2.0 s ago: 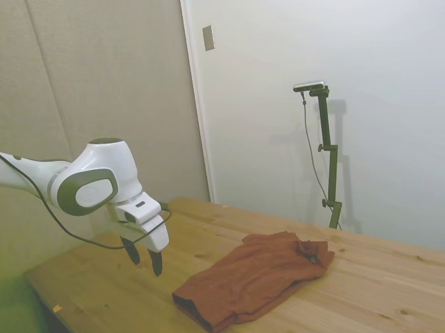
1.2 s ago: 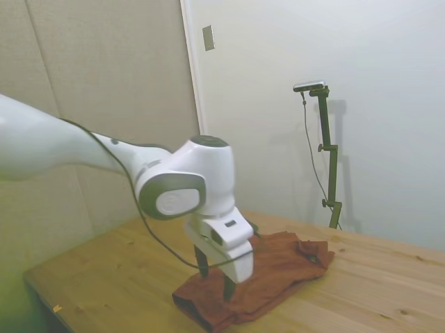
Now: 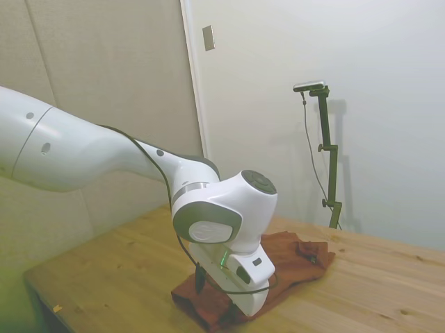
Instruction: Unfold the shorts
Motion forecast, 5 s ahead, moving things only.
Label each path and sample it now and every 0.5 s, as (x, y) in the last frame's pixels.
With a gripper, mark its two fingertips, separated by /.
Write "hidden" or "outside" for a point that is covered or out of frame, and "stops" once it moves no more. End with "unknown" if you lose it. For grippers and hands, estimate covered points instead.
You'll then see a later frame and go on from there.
rust-red shorts: (252, 279) (251, 278) (250, 277) (250, 277) (246, 274) (244, 273) (241, 273) (235, 274) (228, 274) (215, 275) (215, 275)
gripper: (223, 322)/(201, 294) (220, 319)/(203, 298) (214, 315)/(206, 306) (208, 303)/(208, 303) (189, 260)/(189, 260) (183, 242)/(183, 242) (177, 239)/(177, 239) (166, 239)/(166, 239) (147, 247)/(147, 247) (124, 265)/(124, 265) (127, 265)/(114, 264)

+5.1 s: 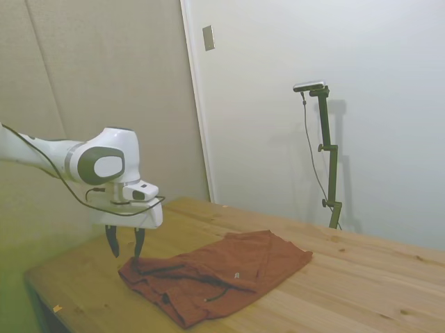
gripper: (133, 258)/(120, 257) (219, 258)/(196, 247) (232, 283)/(218, 263) (239, 290)/(231, 265) (250, 295)/(239, 269) (246, 295)/(234, 268) (251, 294)/(238, 267) (251, 292)/(241, 272) (248, 289)/(244, 281) (245, 273)/(245, 273) (248, 281)/(248, 281)

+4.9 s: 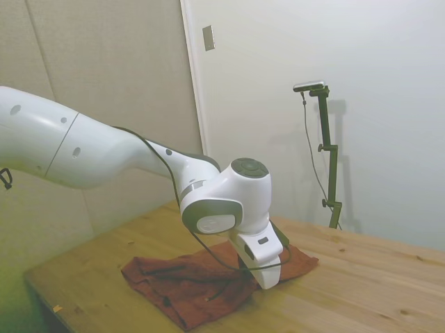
rust-red shorts: (217, 279) (227, 283) (227, 284) (232, 284) (232, 279) (232, 275) stops
gripper: (246, 276)/(246, 276) (258, 285)/(258, 285) (255, 275)/(255, 275) (254, 262)/(254, 262) (253, 231)/(253, 231) (238, 215)/(238, 215) (219, 212)/(219, 212) (202, 216)/(202, 216) (207, 215)/(207, 215) (208, 214)/(208, 214) (208, 215)/(204, 216)

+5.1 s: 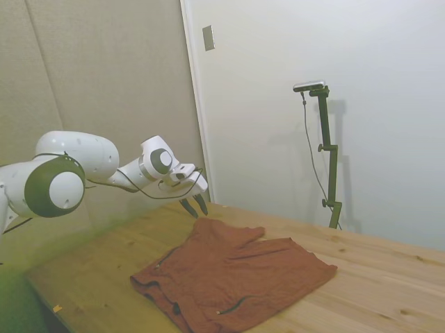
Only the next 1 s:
gripper: (207, 215)/(201, 217) (180, 202)/(168, 202) (160, 229)/(146, 225)

